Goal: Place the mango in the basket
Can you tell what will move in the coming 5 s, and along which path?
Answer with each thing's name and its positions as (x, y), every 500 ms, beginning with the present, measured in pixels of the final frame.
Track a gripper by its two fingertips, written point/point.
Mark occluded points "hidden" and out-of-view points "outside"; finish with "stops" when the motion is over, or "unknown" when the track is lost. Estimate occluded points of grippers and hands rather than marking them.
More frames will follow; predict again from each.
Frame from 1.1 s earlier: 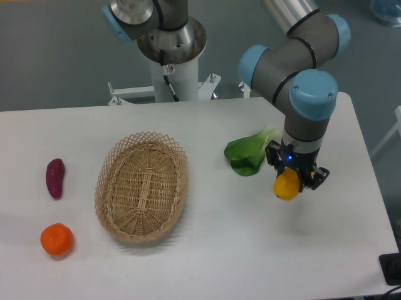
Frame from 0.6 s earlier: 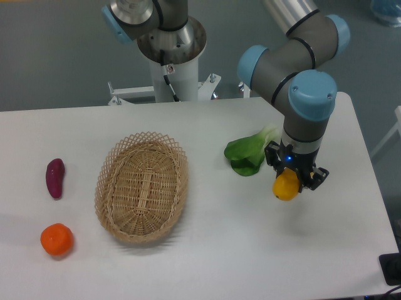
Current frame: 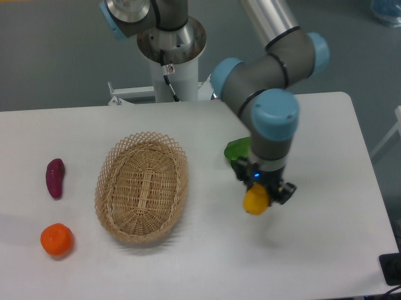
yellow mango: (259, 196) (209, 196) (176, 193) (147, 189) (136, 181) (136, 176) stops
gripper: (267, 201)/(254, 193) (213, 206)/(201, 198) (172, 198)/(162, 189) (146, 200)/(137, 191) (136, 190)/(128, 180) (137, 184)/(128, 173) (141, 191)/(123, 168) (155, 191)/(130, 172) (190, 186)/(164, 167) (246, 173)/(218, 153) (284, 168)/(256, 148)

